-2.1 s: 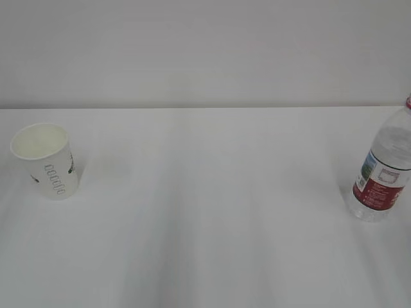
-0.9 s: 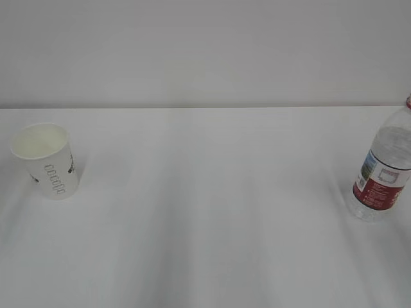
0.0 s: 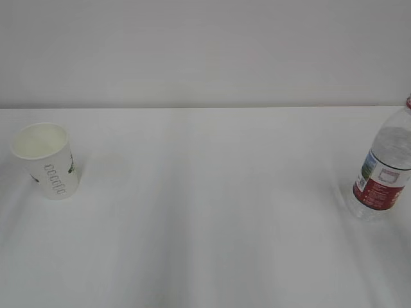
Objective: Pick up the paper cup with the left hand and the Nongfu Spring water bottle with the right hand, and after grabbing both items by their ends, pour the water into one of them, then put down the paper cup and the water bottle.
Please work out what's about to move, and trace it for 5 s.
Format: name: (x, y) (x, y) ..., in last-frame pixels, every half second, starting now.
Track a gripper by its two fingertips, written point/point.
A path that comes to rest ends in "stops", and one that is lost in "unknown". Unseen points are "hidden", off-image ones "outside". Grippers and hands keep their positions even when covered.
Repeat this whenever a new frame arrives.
robot's left gripper: outside outside outside outside outside/(3, 181) outside/(22, 211) outside/(22, 211) outside/(22, 209) outside/(22, 209) outside/(32, 220) outside/(34, 220)
robot's right gripper: outside outside outside outside (406, 140)/outside (390, 165)/outside (401, 182)/outside (391, 200)/outside (388, 207)/outside (373, 206)/outside (380, 206)/outside

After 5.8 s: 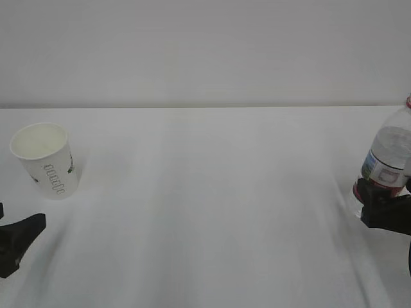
clear water bottle with red label: (387, 162) (385, 161) (384, 160) (384, 160) (382, 158) (381, 158) (380, 158) (387, 153) (394, 146) (395, 141) (392, 143)
robot's left gripper: (0, 213)/(36, 221) (1, 213)/(37, 221) (3, 213)/(38, 222) (3, 213)/(38, 222) (3, 213)/(38, 222) (3, 213)/(38, 222) (3, 213)/(37, 222) (3, 213)/(37, 222) (2, 213)/(37, 221) outside/(35, 195) (7, 184)/(46, 189)
robot's right gripper: (365, 191)/(408, 187) (362, 179)/(404, 175) (355, 173)/(396, 170) (352, 166)/(391, 162) (355, 166)/(387, 162) (343, 168)/(373, 162) (347, 170)/(377, 163) (360, 166)/(392, 160) (368, 147)/(402, 140) (368, 146)/(401, 139) (365, 147)/(398, 140)

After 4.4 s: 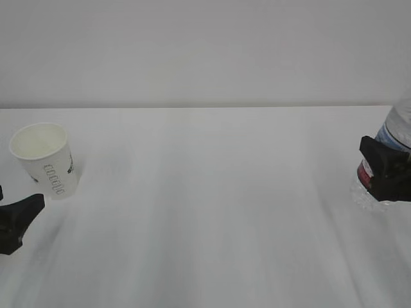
white paper cup: (47, 160) (47, 160) (47, 160) (47, 160) (47, 160) (47, 158) (48, 157) (50, 155) (50, 154) (46, 151) (36, 146)
clear water bottle with red label: (395, 141) (392, 142) (392, 143) (390, 144) stops
robot's left gripper: outside/(34, 200) (5, 182)/(44, 186) (18, 177)/(55, 181) (15, 183)/(54, 185) (21, 183)/(59, 186) (28, 170)/(65, 173) (33, 172)/(69, 174) (34, 168)/(69, 170) (39, 168)/(68, 170) (34, 162)/(64, 166) (25, 161)/(56, 166)
robot's right gripper: (368, 146)/(402, 139) (366, 147)/(399, 140) (365, 147)/(397, 141) (364, 147)/(396, 140) (362, 148)/(394, 141) (361, 148)/(394, 141) (361, 148)/(394, 141) (361, 148)/(394, 141) (361, 148)/(394, 141) stops

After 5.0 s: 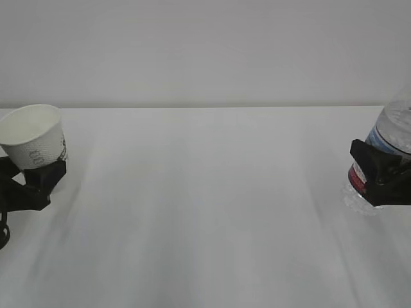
white paper cup: (37, 147) (22, 131) (19, 114) (34, 121) (50, 137) (65, 151) (92, 174) (115, 181) (141, 183) (164, 191) (196, 202)
clear water bottle with red label: (387, 145) (397, 142) (410, 133) (410, 134) (410, 134) (410, 137) (410, 142) stops
robot's left gripper: (26, 161)/(57, 166) (10, 153)/(43, 158) (1, 122)/(34, 129) (28, 135)/(58, 146) (52, 149)/(76, 166) (70, 160)/(91, 182) (99, 181)/(117, 210) (117, 185)/(134, 217) (142, 189)/(158, 227) (161, 195)/(175, 232) (196, 202)/(208, 246)
robot's right gripper: (359, 149)/(391, 141) (366, 146)/(399, 137) (392, 137)/outside (404, 140)/outside (400, 142)/outside (396, 145)/outside (395, 153)/outside (391, 154)/outside (388, 156)/outside (388, 156)/outside (383, 152)/outside

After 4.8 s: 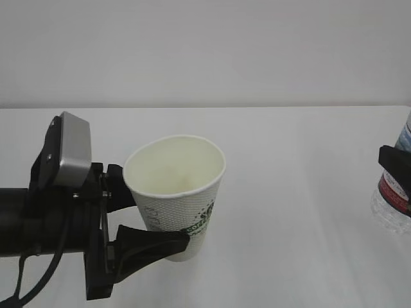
white paper cup: (176, 195) (217, 209) (222, 214) (222, 214) (223, 214) (223, 214) (224, 214) (224, 214) (225, 218) (225, 223) (225, 223)
clear water bottle with red label: (410, 142) (410, 138) (410, 132) (406, 122) (399, 118) (385, 110) (358, 99) (338, 97) (328, 95) (314, 98) (307, 102)
robot's left gripper: (171, 197)/(184, 235) (212, 209)/(224, 257) (212, 212)/(224, 260) (212, 213)/(224, 261) (213, 213)/(224, 261) (214, 213)/(225, 261) (215, 213)/(226, 261) (216, 213)/(227, 262) (217, 217)/(227, 268) (217, 220)/(226, 272) (218, 220)/(227, 273)
robot's right gripper: (386, 155)/outside (382, 153)/outside (375, 150)/(408, 133) (364, 144)/(396, 123) (361, 142)/(392, 120) (344, 134)/(373, 110) (306, 141)/(329, 112) (297, 137)/(318, 105) (285, 141)/(305, 107) (278, 137)/(297, 101) (279, 150)/(293, 111)

